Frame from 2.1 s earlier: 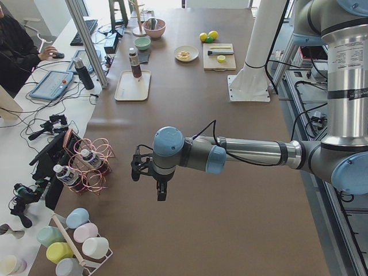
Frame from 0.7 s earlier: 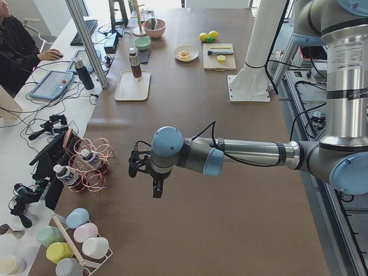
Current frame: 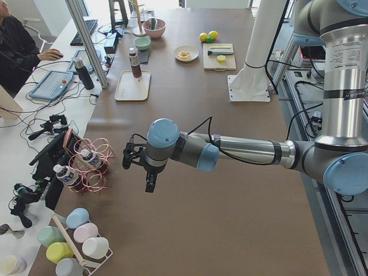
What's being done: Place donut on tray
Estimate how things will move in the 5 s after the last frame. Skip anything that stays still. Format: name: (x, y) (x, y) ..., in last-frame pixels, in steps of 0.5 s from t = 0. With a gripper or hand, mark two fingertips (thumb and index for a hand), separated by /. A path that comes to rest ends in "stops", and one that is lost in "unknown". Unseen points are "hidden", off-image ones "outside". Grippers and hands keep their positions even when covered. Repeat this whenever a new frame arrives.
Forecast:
round cream plate: (186, 53) (186, 53) (186, 53) (186, 53) (186, 53) (186, 53) (186, 53) (186, 53) (185, 54) (177, 53) (169, 52)
golden twisted donut: (183, 55) (183, 55) (183, 55) (183, 55) (183, 55) (183, 55) (183, 55) (183, 55) (183, 56) (174, 54) (166, 53)
hand on the right: (59, 57)/(63, 55) (58, 57)/(62, 55) (58, 57)/(62, 55) (58, 57)/(62, 55) (58, 57)/(62, 55) (59, 50)/(62, 47) (61, 40)/(64, 37) (75, 31)/(79, 28) (54, 33)/(56, 29) (42, 49)/(41, 47) (35, 65)/(33, 67)
robot's left gripper: (149, 188)/(152, 167) (150, 197)/(154, 176) (155, 198)/(160, 178) (154, 177)/(160, 159) (153, 157)/(158, 140) (157, 147)/(160, 132) (156, 145)/(160, 130) (156, 143)/(159, 128) (156, 143)/(160, 128) (157, 140)/(160, 125) (157, 120)/(159, 105)
robot's right gripper: (180, 8)/(180, 3) (179, 8)/(179, 3) (182, 10)/(181, 5) (181, 17)/(180, 12) (179, 26)/(177, 22) (178, 41)/(177, 37) (181, 47)/(179, 43) (182, 50)/(180, 47) (182, 50)/(182, 50) (177, 47)/(177, 47) (169, 46)/(169, 46)

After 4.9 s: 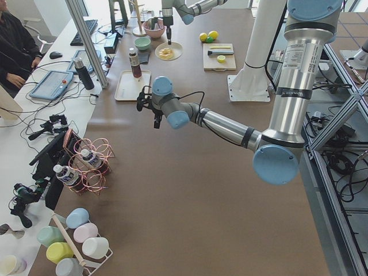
round cream plate: (169, 51) (170, 58) (172, 65) (173, 68) (173, 70) (173, 71) (173, 73) (173, 74) (171, 83) (168, 94) (165, 97)
golden twisted donut: (166, 53) hidden hidden hidden hidden (169, 75) (169, 76) (169, 77) (167, 87) (165, 97) (162, 100)
hand on the right: (36, 66)/(32, 67) (33, 62)/(35, 65) (39, 55)/(43, 56) outside outside outside outside outside outside outside outside
hand on the left: (24, 80)/(25, 84) (25, 73)/(26, 77) (32, 63)/(34, 67) outside outside outside outside outside outside outside outside
robot's left gripper: (157, 125)/(160, 110) (163, 98)/(163, 83) (169, 92)/(169, 79) (172, 89)/(171, 75) (174, 87)/(174, 77) (174, 83)/(174, 82) (174, 83)/(174, 82) (174, 84)/(174, 83) (172, 89)/(172, 88) (170, 104)/(170, 103) (170, 115)/(170, 115)
robot's right gripper: (170, 46)/(170, 46) (169, 51)/(170, 51) (173, 60)/(173, 60) (174, 64)/(174, 63) (174, 64)/(174, 64) (175, 63)/(175, 63) (174, 63)/(174, 63) (173, 63)/(175, 60) (168, 55)/(171, 53) (167, 45)/(171, 42) (170, 34)/(171, 29)

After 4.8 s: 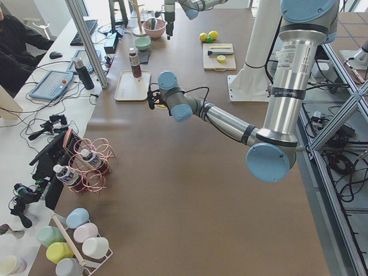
round cream plate: (167, 100) (162, 92) (158, 85) (146, 83) (133, 81) (130, 82) (130, 84) stops
golden twisted donut: (164, 103) (160, 96) (156, 88) (144, 86) (131, 84) (128, 85) (128, 87) (130, 89) hidden hidden (131, 89)
robot's left gripper: (170, 112)/(170, 112) (165, 109)/(165, 108) (162, 93)/(162, 92) (149, 91)/(148, 90) (142, 88)/(141, 88) (140, 90)/(139, 90) (141, 92)/(140, 91) (144, 95)/(138, 86) (142, 105)/(137, 93) (132, 119)/(130, 105) (128, 155)/(134, 139)
robot's right gripper: (169, 40)/(171, 36) (170, 24)/(171, 19) (177, 14)/(176, 8) (179, 11)/(179, 5) (181, 10)/(181, 5) stops

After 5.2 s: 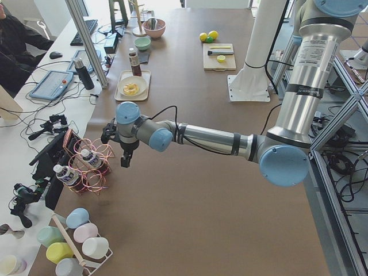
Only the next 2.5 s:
robot's left gripper: (127, 170)/(134, 153) (124, 195)/(133, 177) (129, 196)/(137, 178) (139, 196)/(146, 176) (143, 198)/(150, 177) (144, 200)/(150, 179)

